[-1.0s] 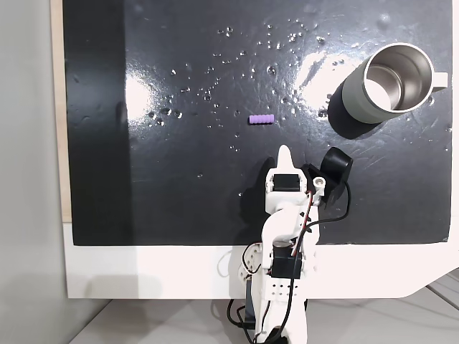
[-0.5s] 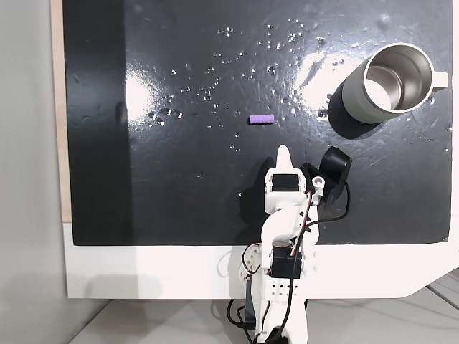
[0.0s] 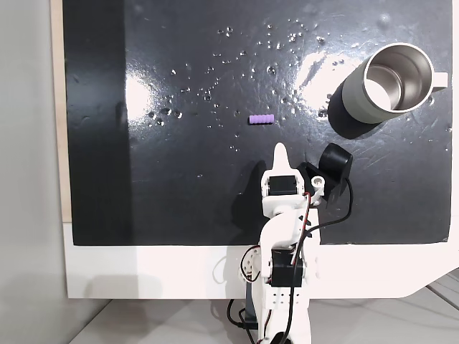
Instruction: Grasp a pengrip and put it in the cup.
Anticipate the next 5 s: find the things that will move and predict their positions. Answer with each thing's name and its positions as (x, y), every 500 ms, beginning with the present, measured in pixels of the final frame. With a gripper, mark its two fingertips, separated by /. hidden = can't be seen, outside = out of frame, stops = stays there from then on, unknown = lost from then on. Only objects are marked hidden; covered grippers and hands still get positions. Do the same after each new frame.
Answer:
purple pen grip: (261, 119) (261, 119) (261, 119) hidden hidden hidden hidden hidden (268, 111) (284, 117) (332, 106)
gripper: (284, 145)/(284, 145) (276, 135)/(276, 135) (263, 127)/(262, 115) (266, 132)/(267, 105) (267, 131)/(268, 105) (269, 127)/(270, 103) (270, 121)/(271, 96) (270, 120)/(270, 119) (273, 111)/(273, 111) (308, 128)/(308, 128) (400, 139)/(400, 139)

